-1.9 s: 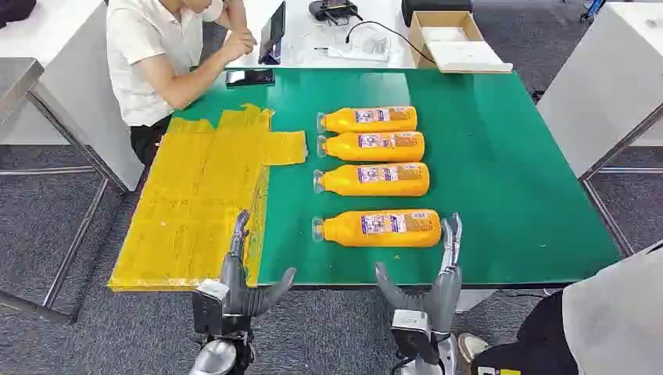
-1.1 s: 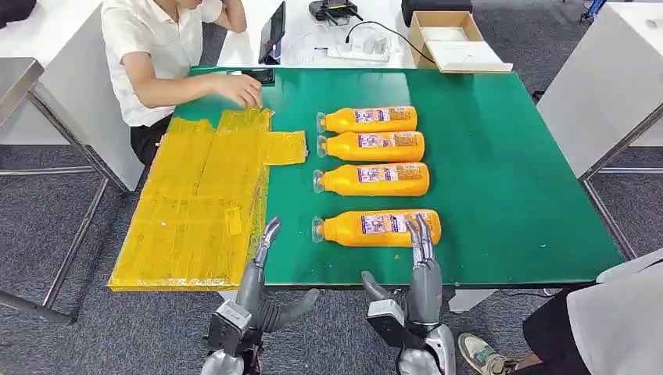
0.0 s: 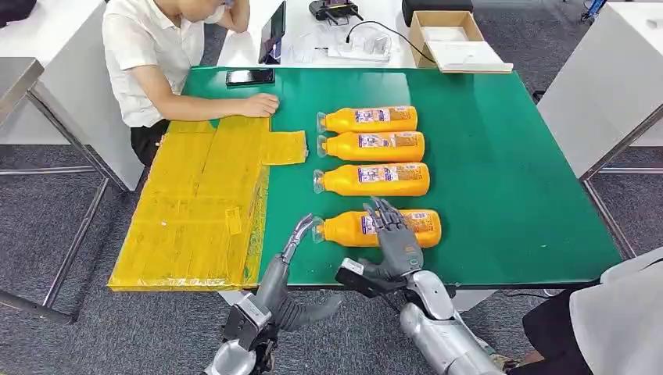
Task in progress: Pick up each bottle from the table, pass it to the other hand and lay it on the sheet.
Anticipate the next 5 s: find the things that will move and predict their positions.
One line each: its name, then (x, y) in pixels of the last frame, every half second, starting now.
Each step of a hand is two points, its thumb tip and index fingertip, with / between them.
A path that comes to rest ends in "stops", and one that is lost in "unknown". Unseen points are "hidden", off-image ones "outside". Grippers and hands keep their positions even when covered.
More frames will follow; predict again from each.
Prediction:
orange detergent bottle: (378, 228) (378, 228) (381, 229) (381, 229) (381, 229) (381, 229) (379, 226) (376, 218) (369, 216) (357, 226) (334, 223)
left robot hand: (339, 299)/(312, 216) (343, 296)/(316, 218) (315, 272)/(273, 202) (314, 274)/(273, 203) (313, 276)/(272, 204) (315, 276)/(275, 203) (319, 274)/(281, 202) (321, 271)/(283, 200) (313, 266)/(273, 201) (302, 270)/(276, 215) (312, 285)/(285, 216)
right robot hand: (359, 263)/(366, 205) (354, 264)/(351, 209) (368, 272)/(372, 218) (379, 266)/(384, 213) (390, 260)/(397, 208) (396, 253)/(408, 202) (398, 245)/(409, 201) (401, 241)/(409, 204) (393, 247)/(403, 210) (372, 263)/(385, 220) (350, 260)/(365, 214)
human hand with red bracelet: outside outside outside outside outside (640, 78)/(642, 54) (634, 83)/(636, 61) (645, 73)/(648, 56) (657, 47)/(661, 59) outside outside

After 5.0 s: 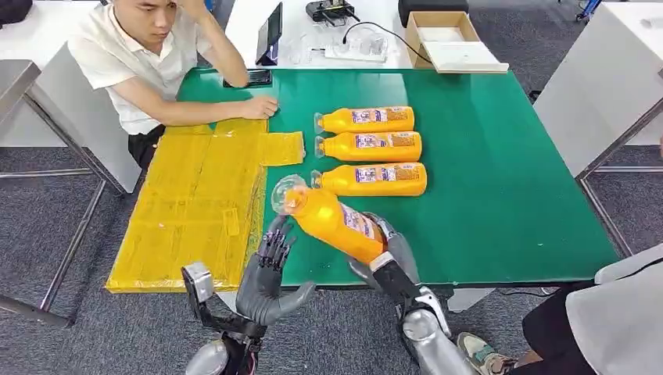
orange detergent bottle: (334, 223) (312, 246) (305, 256) (309, 263) (310, 263) (307, 260) (292, 250) (258, 233) (226, 212) (209, 203) (215, 212)
left robot hand: (312, 285)/(285, 216) (316, 280)/(282, 220) (319, 281)/(284, 208) (328, 282)/(306, 217) (329, 280)/(318, 230) (321, 269)/(313, 226) (311, 255)/(298, 216) (281, 243)/(252, 207) (257, 226)/(243, 188) (244, 219)/(240, 181) (248, 229)/(249, 188)
right robot hand: (350, 260)/(365, 214) (323, 282)/(329, 232) (313, 295)/(326, 252) (312, 300)/(331, 262) (314, 300)/(332, 262) (309, 292)/(325, 256) (291, 297)/(312, 229) (310, 297)/(329, 219) (317, 295)/(333, 217) (322, 292)/(335, 215) (322, 291)/(333, 215)
human hand (seated person's left) on the right: (180, 5)/(170, 0) (211, 9)/(206, 0) (199, 12)/(192, 0) (197, 11)/(190, 0) (201, 8)/(195, 0) (204, 6)/(199, 0) (210, 5)/(205, 0) (214, 3)/(210, 0) outside outside outside
human hand with red bracelet: outside outside outside outside outside outside outside outside outside (538, 110)/(513, 122) (566, 92)/(538, 104)

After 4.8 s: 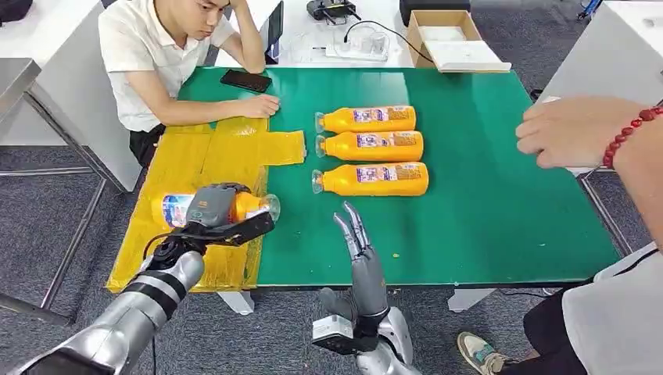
orange detergent bottle: (213, 209) (219, 215) (224, 219) (225, 219) (225, 219) (225, 219) (225, 196) (225, 138) (226, 116) stops
orange detergent bottle: (372, 179) (372, 179) (372, 179) (374, 181) (375, 198) (377, 219) (378, 231) (378, 231) (376, 230) (374, 223) (366, 221)
left robot hand: (245, 225)/(245, 187) (252, 235)/(255, 189) (273, 246)/(277, 189) (296, 233)/(288, 171) (274, 233)/(244, 169) (245, 238)/(191, 171) (230, 240)/(161, 170) (236, 237)/(167, 166) (247, 237)/(183, 165) (260, 240)/(212, 168) (264, 239)/(221, 169)
right robot hand: (323, 291)/(336, 214) (320, 291)/(330, 217) (316, 291)/(324, 220) (314, 294)/(321, 225) (336, 287)/(345, 223) (364, 277)/(377, 220) (381, 268)/(397, 215) (384, 261)/(401, 206) (391, 254)/(405, 200) (397, 246)/(406, 202) (395, 245)/(399, 206)
human hand (seated person's right) on the left: (273, 98)/(279, 107) (273, 94)/(278, 103) (277, 95)/(281, 103) (315, 155)/(320, 166) (308, 179)/(311, 194) (290, 191)/(289, 209) (275, 174)/(275, 194) (267, 113)/(272, 133) (266, 124)/(271, 137) (268, 148)/(271, 156) (269, 148)/(271, 156)
human hand with red bracelet: (549, 102)/(524, 115) (591, 77)/(559, 87) (633, 50)/(597, 56) outside outside outside outside (650, 71)/(631, 61) (645, 74)/(635, 56) (639, 78)/(632, 56) outside

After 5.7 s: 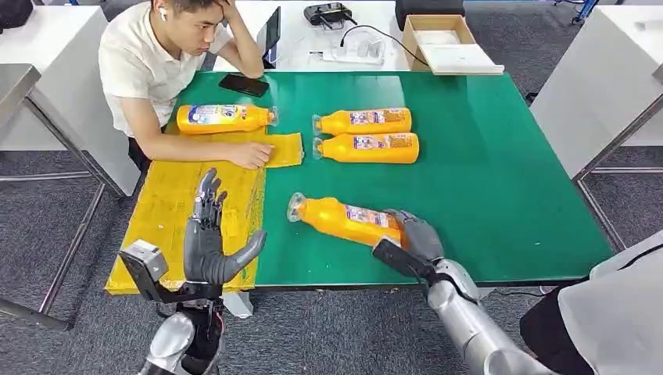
orange detergent bottle: (351, 223) (328, 223) (306, 223) (261, 251) (256, 242) (235, 234) (226, 203) (232, 201) (237, 207) (242, 213) (243, 216)
left robot hand: (262, 234)/(213, 171) (283, 253)/(242, 195) (305, 272)/(271, 219) (305, 266)/(270, 202) (298, 257)/(277, 209) (273, 252)/(257, 212) (257, 220)/(224, 191) (236, 226)/(233, 177) (244, 231)/(244, 180) (252, 235)/(256, 183) (265, 243)/(270, 185)
right robot hand: (385, 250)/(386, 211) (358, 254)/(368, 209) (331, 259)/(349, 207) (299, 287)/(297, 230) (283, 289)/(282, 229) (252, 308)/(269, 225) (260, 334)/(260, 239) (259, 346)/(257, 234) (249, 340)/(259, 233) (238, 335)/(260, 232) (252, 335)/(262, 233)
human hand (seated person's right) on the left: (269, 147)/(270, 155) (269, 147)/(271, 154) (269, 146)/(271, 153) (269, 146)/(271, 153) (269, 146)/(271, 153) (269, 146)/(271, 153) (268, 146)/(270, 153) (270, 146)/(272, 153) (280, 138)/(281, 146) (289, 131)/(290, 139) (316, 116)/(317, 129)
human hand with red bracelet: outside outside outside outside outside outside (647, 128)/(620, 136) (559, 129)/(528, 139) (588, 122)/(555, 131) (616, 115)/(582, 122) outside

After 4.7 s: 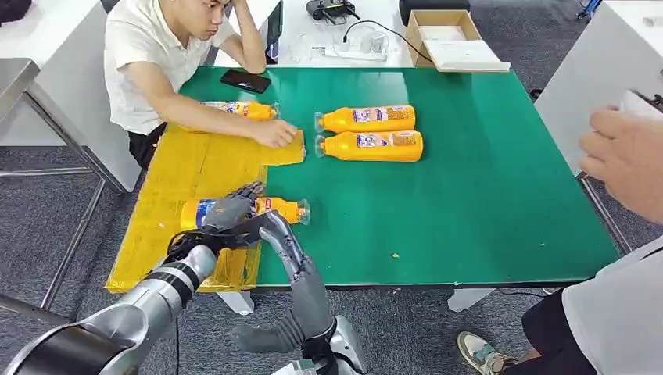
orange detergent bottle: (243, 215) (243, 216) (243, 216) (241, 222) (231, 194) (222, 166) (218, 150) (219, 143) stops
orange detergent bottle: (370, 146) (370, 146) (370, 146) (374, 208) (375, 218) (376, 228) stops
left robot hand: (255, 237)/(260, 184) (271, 247)/(277, 185) (253, 192)/(219, 146) (232, 186)/(191, 140) (237, 212)/(179, 160) (242, 237)/(167, 180) (253, 252)/(176, 190) (268, 259)/(199, 192) (275, 260)/(212, 194) (287, 268)/(244, 200) (289, 272)/(255, 204)
right robot hand: (234, 333)/(261, 231) (264, 337)/(262, 234) (245, 356)/(257, 242) (227, 350)/(263, 248) (289, 316)/(318, 236) (352, 283)/(373, 224) (379, 269)/(393, 218) (382, 268)/(391, 216) (384, 264)/(391, 211) (392, 258)/(405, 204) (395, 254)/(407, 201)
human hand (seated person's right) on the left: (293, 127)/(293, 137) (330, 109)/(334, 124) (331, 133)/(335, 144) (327, 201)/(330, 214) (304, 181)/(305, 195) (280, 160)/(280, 175) (250, 164)/(249, 177) (216, 184)/(212, 195) (212, 189)/(208, 200) stops

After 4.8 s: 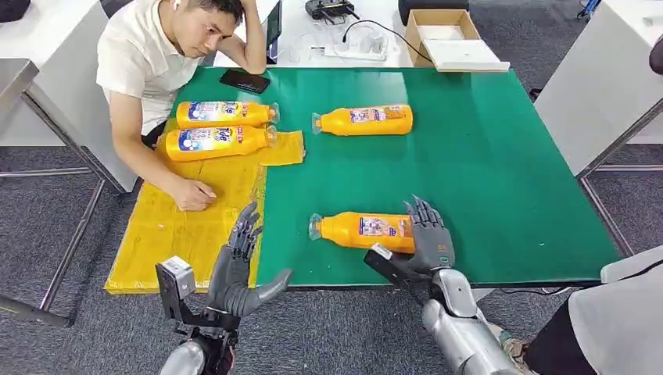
orange detergent bottle: (375, 231) (373, 225) (371, 216) (360, 212) (352, 203) (312, 225) (272, 254) (271, 254) (269, 255) (262, 249) (247, 233)
left robot hand: (289, 271)/(254, 204) (288, 272)/(256, 205) (289, 269)/(257, 202) (282, 263)/(248, 200) (272, 256)/(233, 202) (287, 270)/(249, 211) (303, 282)/(271, 219) (295, 271)/(270, 219) (288, 261)/(270, 219) (279, 253)/(261, 215) (268, 247)/(241, 206)
right robot hand: (394, 257)/(406, 202) (397, 249)/(409, 199) (398, 241)/(406, 200) (386, 247)/(394, 207) (369, 247)/(387, 204) (343, 264)/(350, 215) (319, 289)/(311, 233) (308, 300)/(303, 235) (297, 311)/(296, 238) (297, 320)/(297, 237) (314, 323)/(311, 231)
human hand (seated person's right) on the left: (214, 194)/(210, 201) (214, 194)/(210, 201) (214, 195)/(210, 202) (214, 196)/(210, 203) (213, 195)/(209, 202) (209, 194)/(205, 201) (199, 188)/(195, 197) (184, 178)/(181, 186) (169, 167)/(166, 176) (161, 161)/(157, 170) (161, 161)/(157, 170)

